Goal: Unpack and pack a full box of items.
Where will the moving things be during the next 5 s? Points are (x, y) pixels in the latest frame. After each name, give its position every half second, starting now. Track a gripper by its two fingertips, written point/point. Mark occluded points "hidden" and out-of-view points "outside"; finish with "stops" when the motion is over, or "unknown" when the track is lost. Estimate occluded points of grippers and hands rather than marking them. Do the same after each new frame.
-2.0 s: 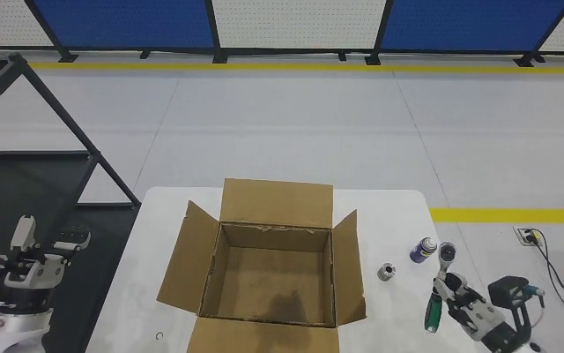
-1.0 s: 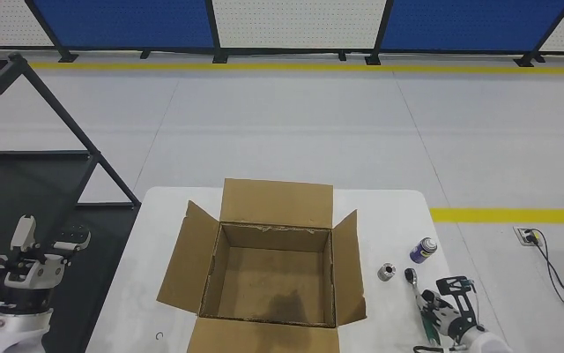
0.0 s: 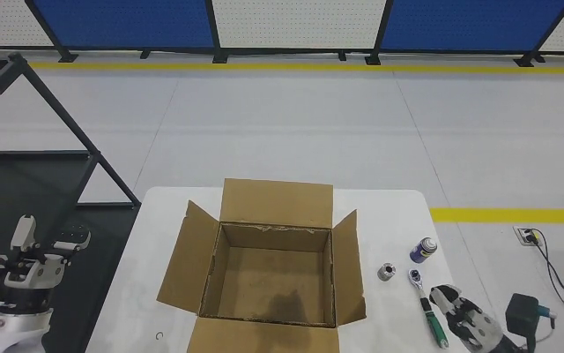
open cardboard box: (268, 274) (268, 274) (268, 274) (268, 274) (268, 274) (268, 274) (268, 274) (262, 272) (253, 267) (247, 265) (244, 266)
robot's left gripper: (79, 228)/(24, 218) (79, 228)/(24, 218) (79, 228)/(24, 218) (125, 253)/(97, 246) (141, 281)/(128, 281) (137, 289)/(171, 295) (160, 289)/(180, 287) (160, 272)/(161, 272) (153, 272)/(154, 271) (149, 272)/(150, 272) (118, 283)/(162, 271)
robot's right gripper: (432, 287)/(432, 287) (400, 310)/(423, 281) (367, 345)/(384, 288) (365, 332)/(386, 278) (371, 322)/(393, 272) (378, 311)/(399, 263) (382, 301)/(400, 255) (393, 300)/(410, 257) (394, 298)/(411, 256) (394, 301)/(411, 259) (403, 305)/(427, 264)

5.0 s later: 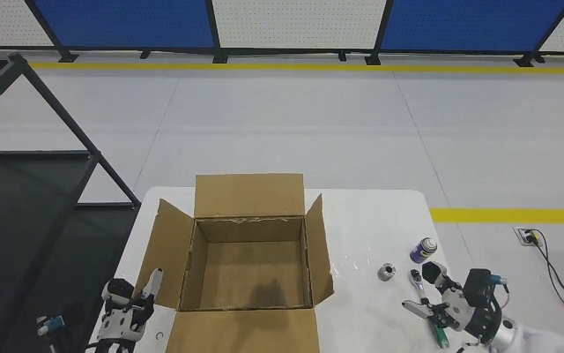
green-handled ratchet wrench: (428, 308) (428, 308) (428, 308) (428, 308) (428, 308) (429, 307) (428, 301) (413, 302) (400, 303) (353, 286) (262, 257)
robot's left gripper: (118, 283)/(162, 271) (69, 280)/(94, 267) (61, 277)/(65, 269) stops
robot's right gripper: (403, 305)/(427, 264) (410, 301)/(444, 268) (409, 309)/(452, 289) (416, 302)/(437, 293) (415, 293)/(434, 287) (422, 291)/(425, 290) (425, 279)/(426, 279) (391, 289)/(392, 288) (390, 289)/(391, 288) (328, 274)/(328, 273) (240, 249)/(241, 248)

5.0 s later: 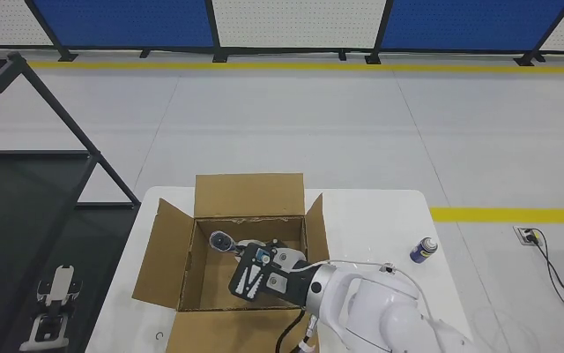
green-handled ratchet wrench: (262, 257) (262, 259) (246, 263) (248, 260) (252, 264) (255, 274) hidden hidden hidden (256, 278) (256, 278)
robot's right gripper: (240, 249)/(241, 248) (240, 251)/(241, 250) (223, 261)/(223, 260) (225, 254)/(226, 253) (239, 260)/(239, 259) (242, 269)/(243, 268) (235, 280)/(246, 258) (223, 260)/(235, 237) (215, 246)/(232, 219) (283, 233)/(314, 208) (361, 274)/(412, 254)

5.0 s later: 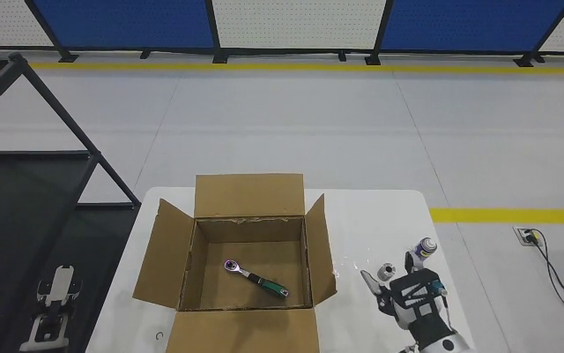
silver metal socket: (386, 272) (386, 272) (386, 272) (386, 272) (387, 270) (382, 254) hidden hidden hidden hidden hidden
robot's right gripper: (361, 274)/(412, 254) (377, 286)/(434, 274) (355, 278)/(402, 266) (364, 274)/(409, 267) (377, 267)/(394, 265) (386, 240)/(395, 237) (301, 257)/(312, 247) (246, 248)/(255, 239) (249, 237)/(258, 230) (244, 248)/(252, 242) (248, 247)/(256, 241)

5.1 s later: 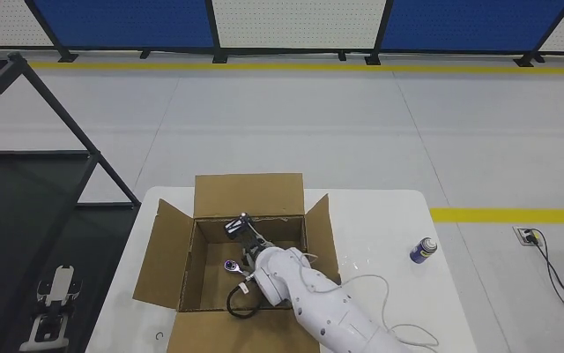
blue and yellow spray can: (423, 250) (423, 250) (423, 250) (423, 250) (423, 250) (423, 250) (423, 250) (424, 250) (409, 234) (380, 222) (304, 240)
robot's right gripper: (249, 247)/(257, 242) (244, 252)/(262, 241) (235, 248)/(264, 232) (245, 243)/(292, 218) (372, 231)/(443, 228) (423, 243)/(481, 253) (418, 243)/(472, 254) (405, 246)/(451, 254) (424, 236)/(436, 238) (360, 218)/(374, 210) (273, 255)/(286, 240)

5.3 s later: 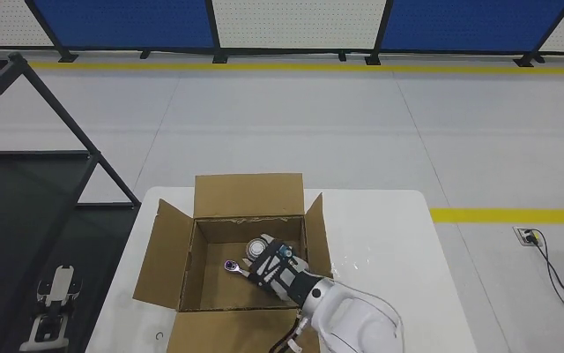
blue and yellow spray can: (258, 251) hidden hidden hidden hidden hidden hidden (272, 248) stops
robot's left gripper: (61, 277)/(65, 269) (61, 277)/(65, 269) (61, 277)/(65, 269) (61, 277)/(65, 269) (61, 277)/(65, 269) (61, 277)/(65, 269) (61, 277)/(65, 269) (61, 277)/(65, 269) (61, 277)/(65, 269) (62, 275)/(66, 268) (35, 271)/(34, 266)
robot's right gripper: (248, 254)/(260, 241) (259, 245)/(269, 236) (255, 250)/(265, 241) (254, 246)/(264, 238) (262, 245)/(272, 237) (263, 250)/(273, 242) (264, 242)/(275, 236) (256, 251)/(291, 232) (258, 252)/(293, 233) (256, 254)/(299, 222) (273, 260)/(320, 220)

